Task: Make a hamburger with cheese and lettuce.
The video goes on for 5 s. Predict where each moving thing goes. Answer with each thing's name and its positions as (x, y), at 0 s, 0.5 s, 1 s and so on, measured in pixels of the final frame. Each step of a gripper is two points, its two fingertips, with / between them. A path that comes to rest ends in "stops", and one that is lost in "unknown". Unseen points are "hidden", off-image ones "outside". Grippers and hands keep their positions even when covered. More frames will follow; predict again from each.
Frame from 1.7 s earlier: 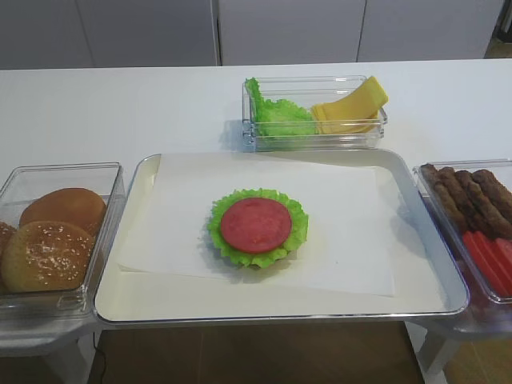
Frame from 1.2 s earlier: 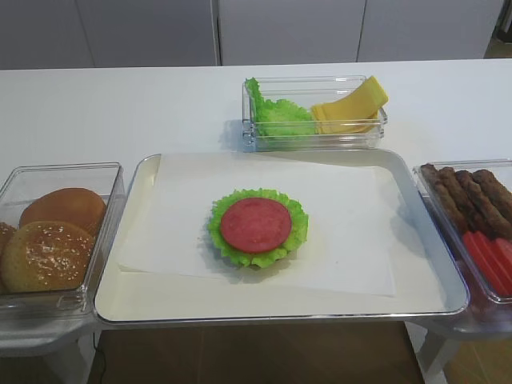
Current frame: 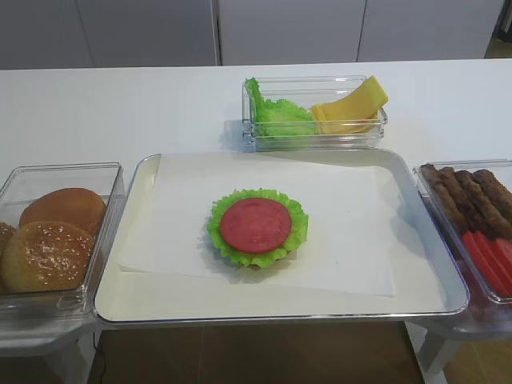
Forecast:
black robot gripper: outside outside outside (452, 118)/(510, 114) (431, 157)/(484, 145) (415, 190)/(463, 171) (414, 191)/(451, 175) (420, 190)/(445, 178) (424, 189)/(442, 180) stops

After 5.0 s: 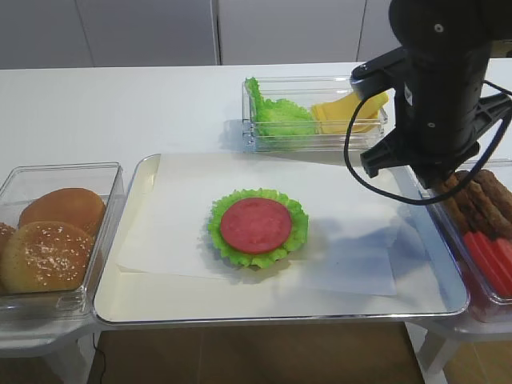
brown meat patty: (459, 203) (458, 196) (459, 183) (467, 155) (458, 144) (391, 163) (324, 182) (304, 182) (288, 187) (286, 195) (284, 197)
black robot gripper: (426, 189)/(442, 180) (434, 175)/(450, 168) (444, 157)/(460, 152) (458, 132)/(475, 126) (447, 122)/(466, 117) (378, 143)/(396, 137) (309, 164)/(326, 158) (287, 166)/(305, 160) (269, 172)/(287, 166) (266, 179)/(284, 173) (263, 181)/(281, 175)

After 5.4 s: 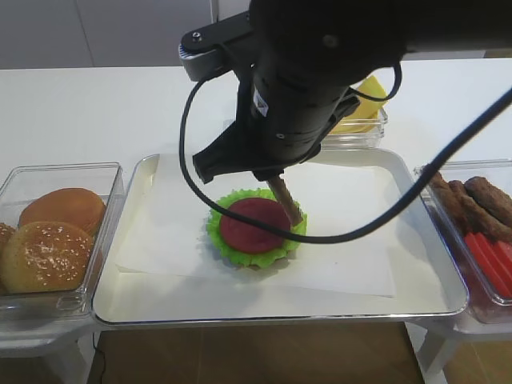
brown meat patty: (283, 197) (281, 198) (279, 200) (254, 216) (246, 226) stops
black robot gripper: (261, 181)/(279, 174) (253, 183)/(283, 167) (247, 185)/(307, 157) (241, 188)/(317, 153) (239, 189)/(318, 153) (291, 171)/(363, 145) (353, 151)/(415, 135) (398, 136)/(453, 128) outside outside outside

